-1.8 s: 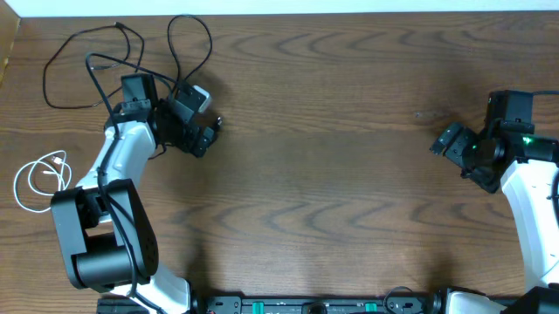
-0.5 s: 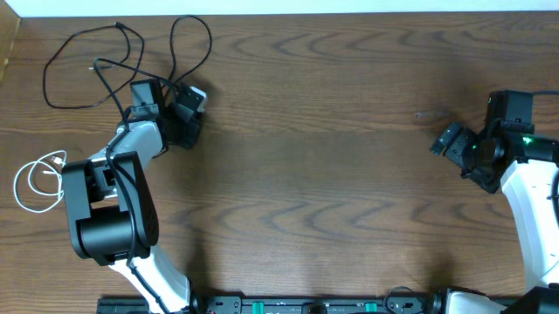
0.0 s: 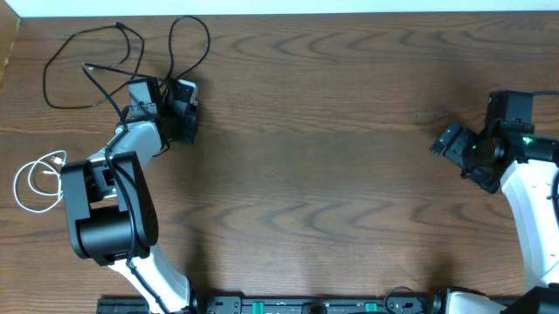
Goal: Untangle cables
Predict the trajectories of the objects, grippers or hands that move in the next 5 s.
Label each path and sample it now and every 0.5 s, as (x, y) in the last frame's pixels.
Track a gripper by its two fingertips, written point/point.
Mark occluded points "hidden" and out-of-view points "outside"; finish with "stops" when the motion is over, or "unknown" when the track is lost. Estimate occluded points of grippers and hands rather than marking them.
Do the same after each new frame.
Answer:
black figure-eight cable: (175, 88) (157, 85) stops
robot's left gripper: (190, 119)/(191, 120) (172, 118)/(174, 118) (152, 110)/(185, 110) (135, 72)/(172, 72) (112, 76)/(148, 70) (81, 38)/(121, 30) (101, 71)/(136, 62) (128, 89)/(159, 82) (138, 87)/(155, 84) (140, 88)/(155, 86) (147, 86)/(148, 86)

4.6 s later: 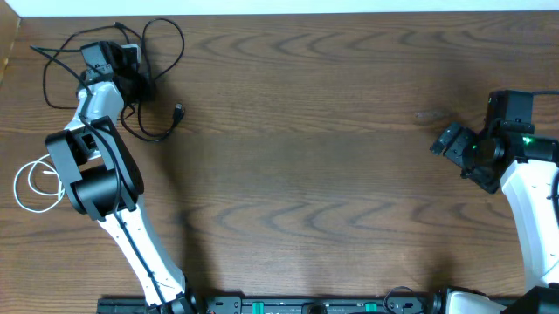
black figure-eight cable: (155, 84) (158, 83) (161, 82) (164, 81) stops
robot's left gripper: (140, 87)/(155, 86) (147, 86)/(148, 86) (154, 83)/(156, 83) (156, 73)/(157, 74) (140, 67)/(171, 83) (112, 40)/(152, 46) (122, 108)/(155, 80) (147, 150)/(184, 131) (191, 217)/(225, 207) (196, 227)/(230, 219) (221, 188)/(259, 206)

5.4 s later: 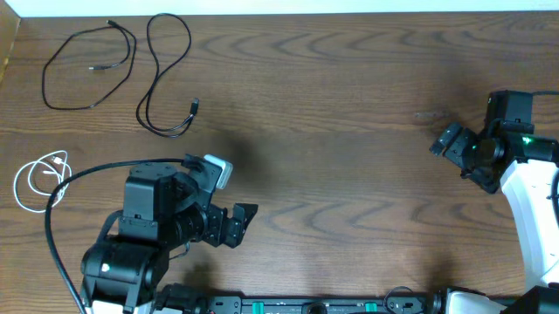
robot's left gripper: (216, 190)/(256, 209) (216, 178)/(255, 201) (198, 165)/(241, 184) (183, 168)/(228, 182) (163, 175)/(209, 177) (160, 177)/(206, 176) (160, 178)/(205, 176) stops

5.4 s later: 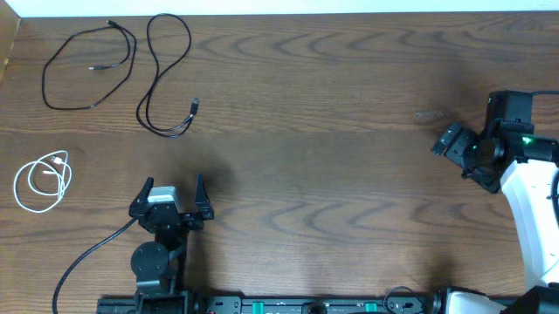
robot's right gripper: (440, 146)/(477, 173) (447, 138)/(487, 163) (410, 157)/(456, 163) (410, 174)/(456, 177) (408, 178)/(456, 176) (414, 177)/(463, 174) (421, 176)/(471, 175) stops

